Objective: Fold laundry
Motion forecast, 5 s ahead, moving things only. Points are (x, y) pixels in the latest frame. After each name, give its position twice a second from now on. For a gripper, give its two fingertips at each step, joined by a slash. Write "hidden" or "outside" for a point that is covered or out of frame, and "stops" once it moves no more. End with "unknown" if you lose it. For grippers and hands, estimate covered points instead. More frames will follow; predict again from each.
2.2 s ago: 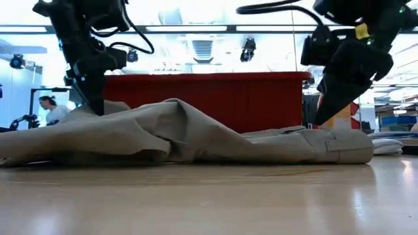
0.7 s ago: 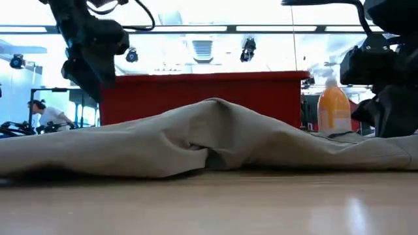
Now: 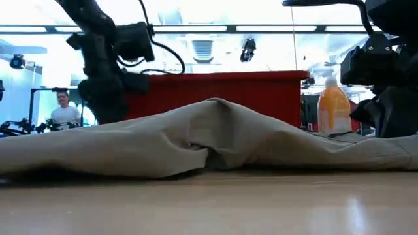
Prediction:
khaki trousers: (206, 144) (201, 145) (189, 141) (186, 140) (186, 140) (186, 140) (187, 140) (194, 139) (200, 139) (205, 135) (211, 126)
left gripper: (112, 133)/(106, 131) (103, 121)/(101, 118) (112, 69)/(115, 67) (114, 58)/(118, 56) (112, 60)/(117, 58) (112, 61)/(117, 59) (115, 62)/(119, 60) (124, 67)/(127, 64) (134, 72)/(135, 69) (144, 63)/(143, 60) (153, 29)/(150, 27)
right gripper: (381, 145)/(376, 140) (401, 149)/(392, 144) outside (289, 85)/(282, 80) (284, 103)/(262, 96) (271, 115)/(258, 108) (267, 118)/(261, 114) (267, 112)/(262, 108) (268, 106)/(262, 101) (269, 98)/(264, 92) (272, 83)/(268, 77)

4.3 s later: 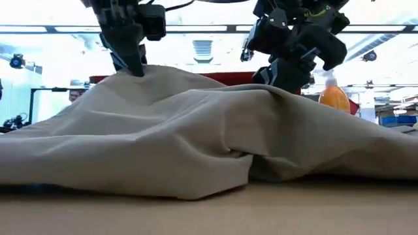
khaki trousers: (202, 138) (208, 130) (216, 124) (232, 131) (248, 140) (252, 143) (257, 146) (257, 146) (257, 146) (258, 149) (258, 149)
left gripper: (140, 76)/(140, 73) (149, 43)/(147, 40) (158, 23)/(154, 20) (171, 57)/(167, 54) (188, 83)/(184, 81) (193, 86)/(185, 84) (199, 88)/(185, 86) (162, 53)/(153, 73) (144, 91)/(138, 114) (175, 106)/(159, 148) (167, 92)/(151, 148)
right gripper: (268, 104)/(263, 99) (271, 89)/(266, 83) (274, 80)/(270, 74) (281, 99)/(277, 93) (288, 121)/(286, 116) (290, 126)/(288, 122) (292, 131)/(289, 127) (285, 93)/(287, 85) (316, 87)/(295, 97) (261, 147)/(262, 138) (239, 157)/(241, 143)

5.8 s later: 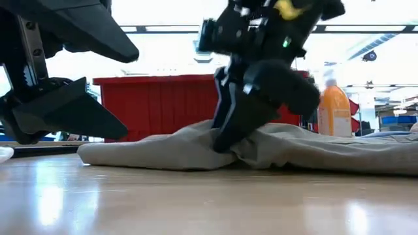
khaki trousers: (257, 148) (255, 136) (256, 125) (255, 124) (255, 123) (255, 124) (257, 127) (259, 127) (256, 129) (253, 134) (253, 134)
left gripper: (137, 57)/(126, 135) (171, 62)/(150, 125) (225, 100)/(194, 133) (276, 101)/(242, 121) (252, 99)/(225, 109) (237, 107)/(202, 117) (251, 123)/(220, 133) (243, 138)/(231, 140) (230, 131)/(222, 136) (216, 134)/(214, 146) (219, 140)/(212, 148)
right gripper: (217, 151)/(214, 137) (215, 111)/(213, 105) (222, 82)/(220, 76) (232, 84)/(229, 78) (234, 85)/(231, 79) (231, 87)/(228, 81) (232, 87)/(229, 81) (236, 86)/(233, 80) (237, 81)/(234, 70) (240, 68)/(238, 44) (271, 64)/(274, 43)

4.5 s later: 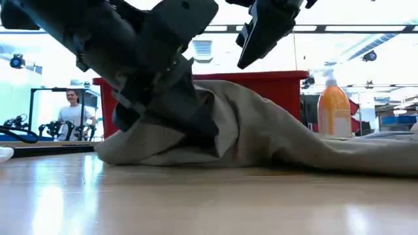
khaki trousers: (253, 134) (253, 134) (253, 134) (253, 133) (252, 133) (249, 135) (245, 140) (245, 146) stops
left gripper: (216, 134)/(214, 146) (219, 140)/(212, 148) (228, 144)/(215, 155) (239, 132)/(225, 147) (231, 128)/(220, 139) (219, 126)/(211, 132) (204, 134)/(194, 147) (163, 77)/(147, 119) (132, 51)/(119, 93) (111, 76)/(104, 103) (93, 94)/(92, 110)
right gripper: (240, 68)/(238, 44) (271, 64)/(274, 43) (315, 77)/(318, 59) (350, 116)/(345, 89) (369, 131)/(361, 110) (384, 141)/(376, 129) (390, 147)/(382, 139) (368, 128)/(361, 110) (326, 111)/(320, 90) (280, 104)/(275, 91) (233, 103)/(229, 96)

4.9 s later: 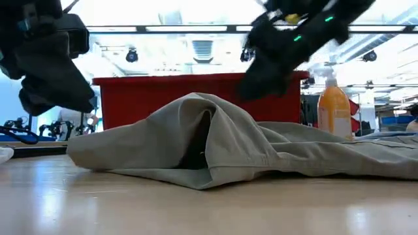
khaki trousers: (245, 146) (244, 147) (243, 147) (246, 146) (252, 147) (255, 148) (258, 149) stops
left gripper: (93, 95)/(91, 111) (92, 89)/(92, 104) (93, 87)/(94, 103) (95, 89)/(96, 103) (98, 90)/(98, 103) (98, 90)/(98, 104) (99, 85)/(99, 100) (112, 75)/(112, 88) (118, 117)/(117, 121) (124, 147)/(120, 145) (125, 136)/(122, 134)
right gripper: (244, 99)/(240, 92) (191, 120)/(187, 114) (175, 124)/(172, 119) (189, 117)/(185, 114) (203, 114)/(199, 110) (211, 115)/(207, 112) (220, 120)/(217, 117) stops

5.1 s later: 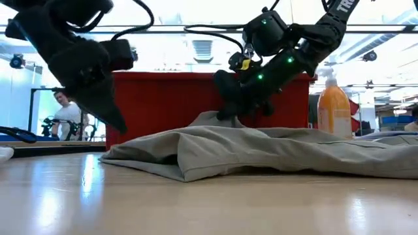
khaki trousers: (259, 150) (259, 150) (258, 150) (259, 150) (256, 152) (253, 153) (253, 153) (252, 151) stops
left gripper: (125, 133)/(122, 131) (105, 159)/(103, 157) (133, 133)/(129, 130) (114, 157)/(121, 153) (105, 158)/(112, 154) (93, 160)/(101, 156) stops
right gripper: (220, 120)/(217, 117) (219, 120)/(216, 117) (219, 120)/(216, 117) (219, 120)/(216, 117) (231, 109)/(226, 103) (248, 125)/(243, 117) (250, 137)/(245, 132) (245, 131)/(240, 127) (247, 125)/(242, 120) (223, 103)/(217, 96) (220, 134)/(215, 129)

